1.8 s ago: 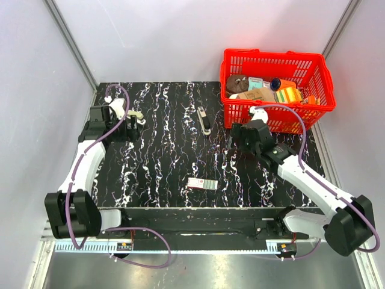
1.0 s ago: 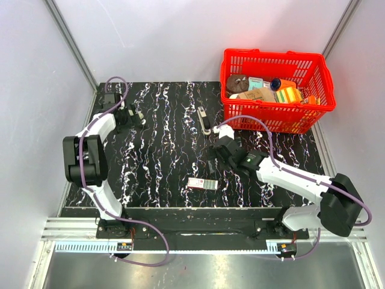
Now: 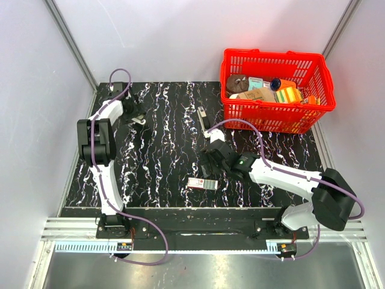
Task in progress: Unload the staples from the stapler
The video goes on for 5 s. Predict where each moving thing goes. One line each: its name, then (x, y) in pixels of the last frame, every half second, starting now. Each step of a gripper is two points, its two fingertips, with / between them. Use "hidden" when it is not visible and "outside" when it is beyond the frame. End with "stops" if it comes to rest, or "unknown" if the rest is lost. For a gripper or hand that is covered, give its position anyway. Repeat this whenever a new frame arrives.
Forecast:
small beige stapler: (136, 119) (133, 133) (132, 150) (135, 152) (136, 152) (136, 152) (136, 152) (138, 152) (139, 152) (139, 152) hidden
left gripper: (133, 122)/(140, 114) (129, 136)/(136, 132) (128, 152)/(135, 150) (130, 154)/(142, 153) (117, 143)/(117, 130) (108, 150)/(104, 134) (106, 158)/(103, 143) (107, 160)/(103, 145) stops
right gripper: (205, 176)/(216, 175) (203, 175)/(214, 175) (200, 177)/(210, 176) (187, 170)/(198, 169) (161, 158)/(172, 156) (140, 155)/(151, 153) (131, 156)/(143, 154) (133, 157)/(144, 155) (136, 159)/(145, 156) (136, 160)/(146, 157) (135, 164)/(145, 159)

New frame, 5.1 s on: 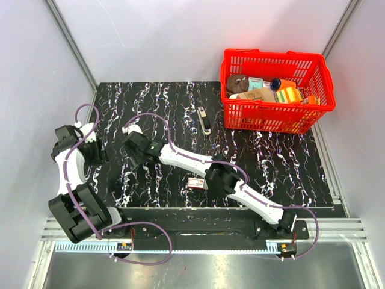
small beige stapler: hidden hidden (140, 152) (144, 156) (153, 150) (148, 150) (145, 148) (146, 148) (144, 152) (147, 157) (145, 156)
left gripper: (108, 161)/(105, 147) (108, 162)/(105, 147) (108, 162)/(105, 148) (123, 162)/(121, 147) (136, 164)/(136, 151) (137, 166)/(140, 154) (137, 167)/(141, 155) (137, 165)/(141, 155) (132, 163)/(137, 154) (139, 162)/(141, 153) (143, 160)/(143, 153)
right gripper: (135, 165)/(144, 160) (135, 162)/(144, 158) (137, 159)/(145, 156) (142, 158)/(150, 155) (154, 147)/(158, 153) (155, 146)/(158, 153) (151, 145)/(155, 153) (150, 147)/(155, 154) (149, 155)/(153, 161) (152, 161)/(155, 166) (156, 158)/(159, 164)

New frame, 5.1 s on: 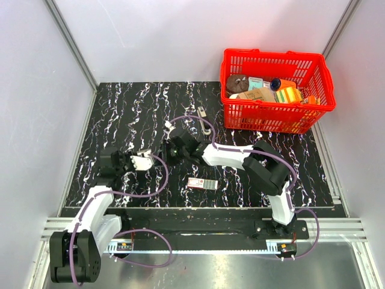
small beige stapler: (145, 156) (144, 153) (142, 144) (133, 147) (131, 152) stops
black and grey stapler: (204, 120) (204, 120) (204, 120) (204, 120) (204, 120) (203, 123) (201, 128) (190, 138) (181, 140) (177, 138) (174, 137)
left gripper: (143, 160)/(143, 153) (143, 159)/(141, 151) (137, 151)/(137, 142) (126, 158)/(129, 147) (125, 165)/(129, 150) (136, 164)/(139, 148) (153, 159)/(155, 144) (169, 156)/(171, 148) (175, 159)/(176, 148) (174, 160)/(174, 148) (166, 160)/(168, 150)
right gripper: (157, 157)/(160, 163) (157, 158)/(159, 164) (171, 145)/(174, 155) (190, 127)/(199, 128) (196, 122)/(207, 119) (197, 124)/(206, 122) (197, 129)/(205, 129) (191, 140)/(197, 144) (183, 142)/(188, 148) (179, 142)/(183, 148) (176, 142)/(181, 149)

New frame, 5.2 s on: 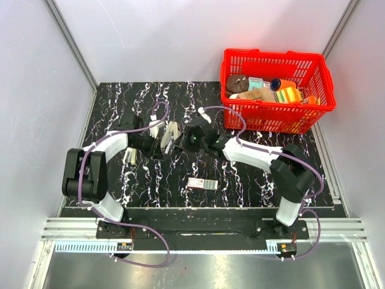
black and grey stapler: (173, 137) (179, 140) (187, 145) (193, 146) (195, 137) (193, 144) (191, 135) stops
left gripper: (163, 159)/(166, 151) (168, 155)/(170, 147) (176, 151)/(176, 143) (183, 147)/(182, 139) (187, 143)/(185, 135) (173, 156)/(175, 152) (152, 148)/(155, 146) (146, 161)/(149, 160) (145, 164)/(148, 162) (144, 164)/(147, 162) (150, 166)/(153, 163)
right gripper: (176, 143)/(180, 149) (184, 148)/(188, 155) (193, 154)/(198, 161) (201, 156)/(205, 163) (197, 142)/(201, 148) (197, 135)/(203, 139) (192, 128)/(200, 130) (186, 139)/(194, 139) (193, 151)/(202, 152) (218, 179)/(224, 184) (214, 182)/(218, 190)

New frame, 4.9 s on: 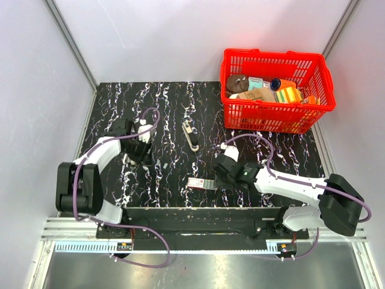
small grey staple strip: (158, 163) hidden hidden hidden hidden hidden hidden hidden hidden (197, 123) (195, 130)
left gripper: (149, 166)/(152, 163) (157, 163)/(161, 161) (160, 163)/(164, 161) (162, 164)/(166, 163) (160, 164)/(164, 162) (158, 165)/(162, 163) (158, 164)/(161, 162) (157, 162)/(160, 161) (173, 138)/(175, 136) (191, 128)/(192, 126) (194, 130)/(194, 129)
right gripper: (214, 182)/(218, 189) (212, 184)/(217, 196) (208, 180)/(211, 193) (206, 177)/(211, 191) (206, 176)/(212, 192) (206, 176)/(212, 193) (208, 176)/(213, 192) (209, 175)/(215, 191) (213, 171)/(217, 180) (203, 150)/(206, 155) (195, 140)/(197, 143)

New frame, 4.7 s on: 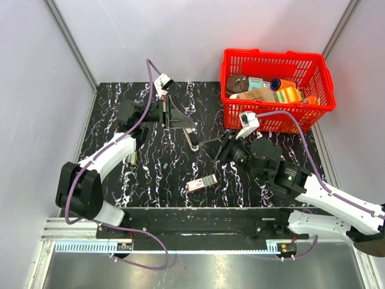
small grey staple strip: (196, 124) (194, 134) (193, 135) (192, 135) hidden hidden hidden hidden hidden hidden hidden
left gripper: (196, 126)/(196, 124) (194, 134)/(194, 132) (193, 135)/(193, 133) (192, 135)/(192, 134) (192, 132)/(192, 129) (180, 144)/(182, 141) (171, 152)/(174, 150) stops
right gripper: (199, 143)/(202, 146) (192, 139)/(194, 141) (186, 138)/(188, 141) (186, 138)/(188, 141) (192, 148)/(193, 150) (202, 174)/(205, 175) (206, 187)/(209, 186) (207, 187)/(211, 186) (206, 185)/(210, 184) stops

